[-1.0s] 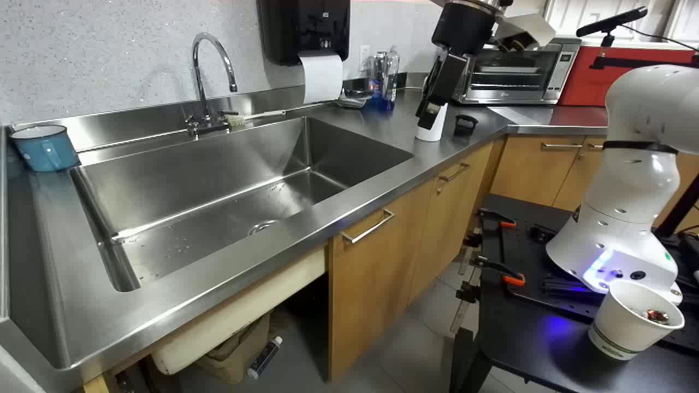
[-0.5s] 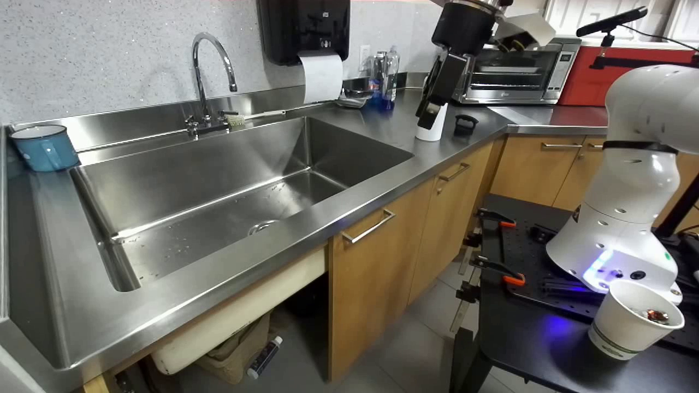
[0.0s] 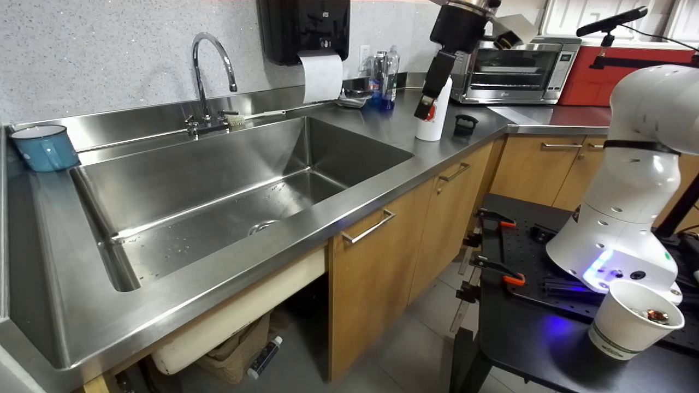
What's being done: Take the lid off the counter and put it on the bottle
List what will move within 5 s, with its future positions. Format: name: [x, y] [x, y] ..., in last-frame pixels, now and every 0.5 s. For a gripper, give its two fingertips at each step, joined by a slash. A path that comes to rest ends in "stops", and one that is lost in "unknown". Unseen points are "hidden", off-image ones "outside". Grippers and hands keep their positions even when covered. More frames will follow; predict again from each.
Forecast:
gripper: [421, 109]/[420, 117] [458, 100]/[447, 107] [494, 93]/[478, 99] [510, 91]/[491, 93] [510, 90]/[490, 93] [511, 86]/[493, 90] [498, 96]/[483, 102] [480, 106]/[466, 111] [472, 110]/[459, 116] [467, 119]/[460, 123] [465, 119]/[462, 120]

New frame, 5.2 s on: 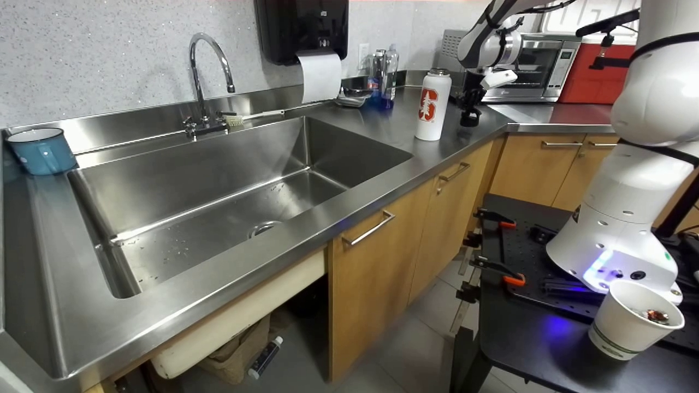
black bottle lid: [470, 117] [473, 95] [481, 60] [468, 52] [455, 46] [448, 57] [445, 60] stops
gripper: [467, 115]/[464, 116] [471, 95]/[468, 96] [479, 57]/[475, 58] [474, 37]/[470, 36] [453, 44]/[449, 44] [446, 56]/[442, 55] [443, 59]/[439, 59] [440, 58]/[436, 59] [442, 62]/[430, 63] [449, 50]/[429, 50] [466, 24]/[446, 23]

